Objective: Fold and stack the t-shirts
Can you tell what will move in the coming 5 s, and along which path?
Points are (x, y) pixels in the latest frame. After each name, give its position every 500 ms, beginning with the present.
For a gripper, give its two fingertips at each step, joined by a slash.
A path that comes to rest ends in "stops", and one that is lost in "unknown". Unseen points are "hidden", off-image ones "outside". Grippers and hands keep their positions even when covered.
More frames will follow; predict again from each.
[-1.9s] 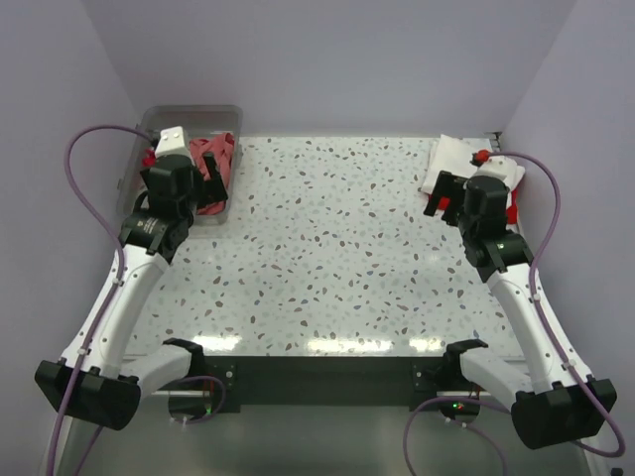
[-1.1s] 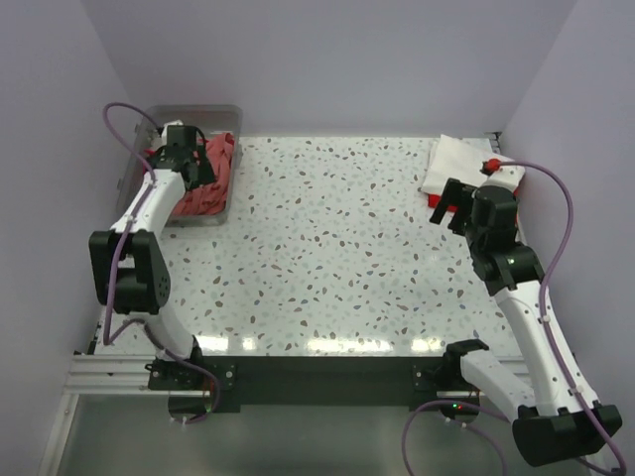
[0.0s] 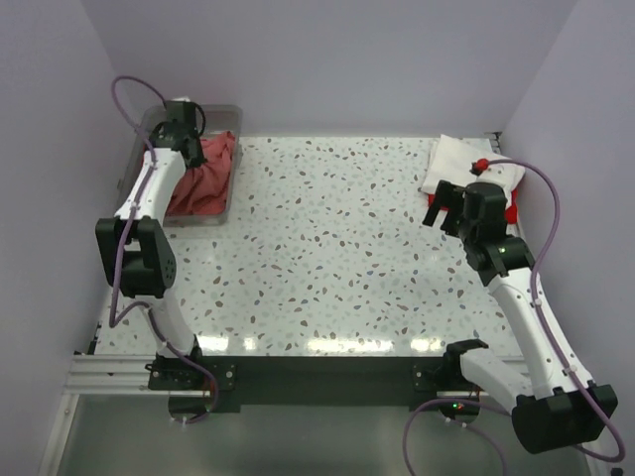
salmon pink t-shirt: (201, 175) (207, 139) (303, 167) (358, 238) (360, 245) (360, 245) (360, 245) (360, 245) (360, 245) (366, 241) (368, 231)
robot's left gripper: (192, 163)/(192, 163) (171, 77)/(171, 77) (283, 100)/(283, 100) (269, 190)/(300, 195) (311, 234)/(341, 245) (317, 243)/(347, 254) (312, 243)/(342, 254) (314, 245)/(345, 257) (313, 244)/(344, 256) (322, 248)/(352, 262) (331, 234)/(363, 249)
robot's right gripper: (430, 209)/(466, 219) (422, 209)/(457, 217) (420, 207)/(454, 216) (412, 225)/(445, 234) (392, 260)/(419, 268) (379, 282)/(398, 286) (383, 272)/(390, 274) (383, 265)/(389, 266) (385, 275)/(393, 277) (374, 226)/(374, 226) (375, 161)/(375, 161)

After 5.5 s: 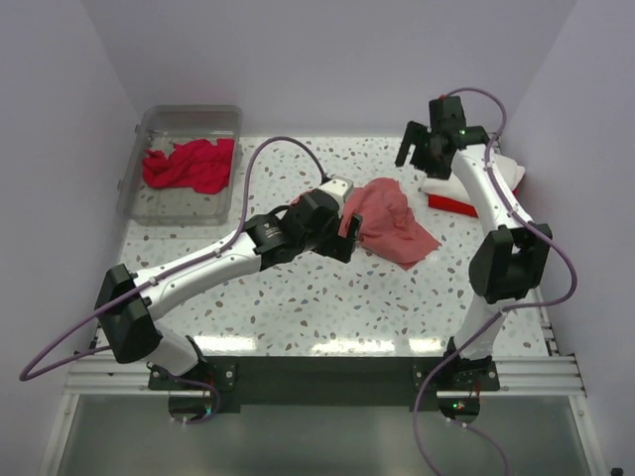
salmon pink t-shirt: (369, 220) (369, 220) (369, 220) (369, 220) (369, 220) (369, 220) (371, 218) (375, 216) (395, 202) (391, 209) (394, 214)
robot's left gripper: (321, 234)/(354, 248) (318, 237)/(351, 250) (318, 238)/(351, 251) (317, 241)/(350, 253) (316, 243)/(349, 255) (315, 244)/(348, 256) (314, 243)/(347, 254) (313, 234)/(346, 247) (307, 224)/(341, 235) (293, 225)/(324, 229) (313, 222)/(342, 227)
robot's right gripper: (398, 165)/(427, 174) (396, 245)/(418, 252) (393, 247)/(411, 253) (397, 254)/(414, 259) (397, 257)/(413, 260) (396, 262)/(407, 263) (405, 254)/(406, 254) (409, 187)/(410, 188) (427, 131)/(427, 131) (437, 150)/(438, 150) (459, 161)/(460, 161)

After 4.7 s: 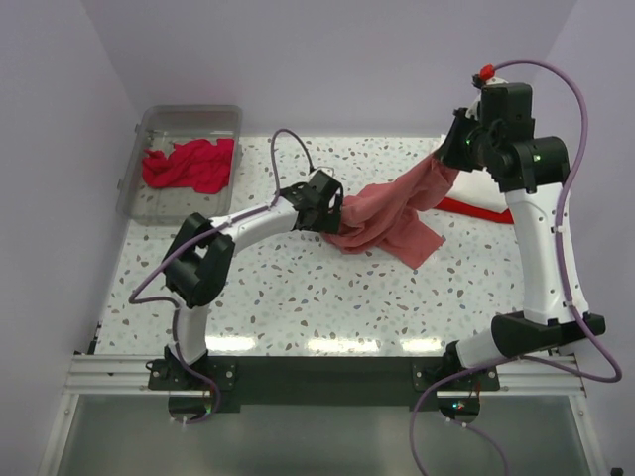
salmon pink t-shirt: (389, 212) (397, 216) (396, 221) (356, 216) (347, 240) (352, 245) (352, 245) (352, 245) (351, 245) (343, 223) (343, 166)
robot's left gripper: (302, 224)/(331, 228) (331, 218)/(360, 223) (358, 231)/(358, 231) (314, 187)/(314, 187) (289, 221)/(323, 227) (284, 271)/(310, 278) (297, 288)/(320, 293) (303, 293)/(313, 295) (300, 283)/(301, 283) (260, 187)/(261, 187) (220, 81)/(220, 81)
robot's right gripper: (439, 154)/(440, 154) (466, 171)/(467, 171) (469, 183)/(469, 183) (471, 169)/(472, 169) (451, 203)/(451, 203) (444, 213)/(445, 213) (441, 212)/(442, 212) (441, 212)/(442, 213) (441, 213)/(441, 213) (448, 188)/(449, 188) (479, 106)/(480, 107)

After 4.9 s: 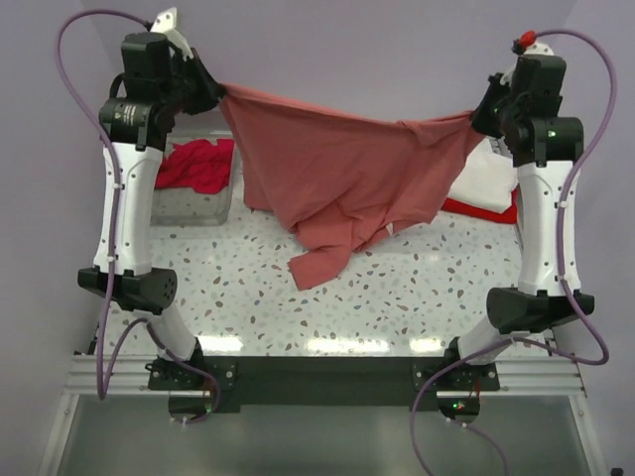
salmon pink t-shirt: (343, 171) (340, 134) (382, 172) (379, 240) (357, 260) (354, 261) (354, 260) (353, 259) (351, 253) (348, 241) (348, 234)
robot's left gripper: (223, 91)/(224, 91) (188, 53)/(189, 53) (151, 65)/(152, 66) (245, 136)/(246, 136) (243, 104)/(272, 97) (273, 189)/(303, 185) (272, 214)/(301, 209) (274, 226)/(303, 220) (273, 211)/(302, 207) (274, 189)/(303, 185) (273, 179)/(302, 176)
robot's right gripper: (475, 116)/(476, 116) (537, 68)/(538, 69) outside (504, 69)/(505, 69) (422, 113)/(454, 122) (404, 189)/(435, 196) (391, 219)/(421, 226) (387, 228)/(415, 234) (384, 215)/(412, 222) (379, 195)/(407, 202) (375, 184)/(403, 191)

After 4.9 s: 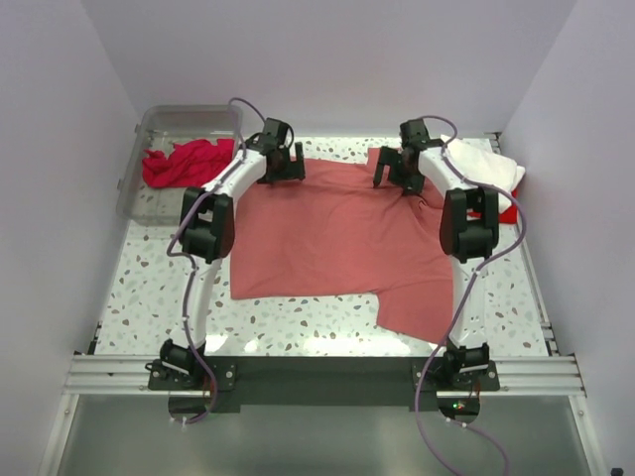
salmon pink t-shirt: (348, 234) (348, 234) (348, 234) (348, 230) (348, 218) stops
robot's left gripper: (274, 182)/(302, 178) (274, 200)/(305, 197) (276, 236)/(306, 233) (281, 226)/(311, 223) (284, 208)/(313, 206) (244, 231)/(277, 225) (223, 261)/(250, 251) (231, 264)/(244, 259) (228, 267)/(244, 261) (229, 269)/(238, 266) (235, 265)/(236, 265)
robot's right gripper: (375, 186)/(402, 193) (380, 193)/(410, 199) (383, 244)/(413, 249) (381, 241)/(410, 247) (376, 220)/(405, 227) (376, 217)/(405, 224) (381, 233)/(410, 241) (390, 239)/(420, 249) (402, 263)/(434, 275) (407, 275)/(440, 289) (412, 297)/(442, 316)

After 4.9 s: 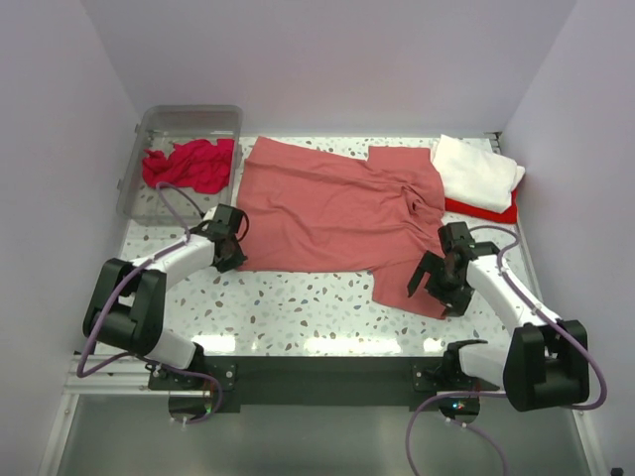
salmon pink t-shirt: (347, 216) (347, 218) (346, 219) (346, 220) (343, 224) (341, 227) (344, 219) (343, 208) (343, 203) stops
robot's left gripper: (235, 265)/(236, 265) (230, 265)/(231, 265) (230, 265)/(230, 265) (228, 265)/(228, 265) (222, 264)/(222, 264) (218, 270)/(219, 269) (233, 232)/(234, 231) (238, 212)/(238, 212) (238, 202)/(239, 202) (239, 200)/(239, 200) (230, 190)/(254, 176)
robot's right gripper: (410, 295)/(441, 314) (419, 305)/(446, 324) (424, 316)/(437, 325) (433, 311)/(434, 312) (437, 319)/(438, 320) (434, 319)/(436, 320) (425, 275)/(426, 276) (417, 221)/(418, 222) (426, 213)/(427, 214) (434, 212)/(435, 212) (417, 203)/(439, 213)

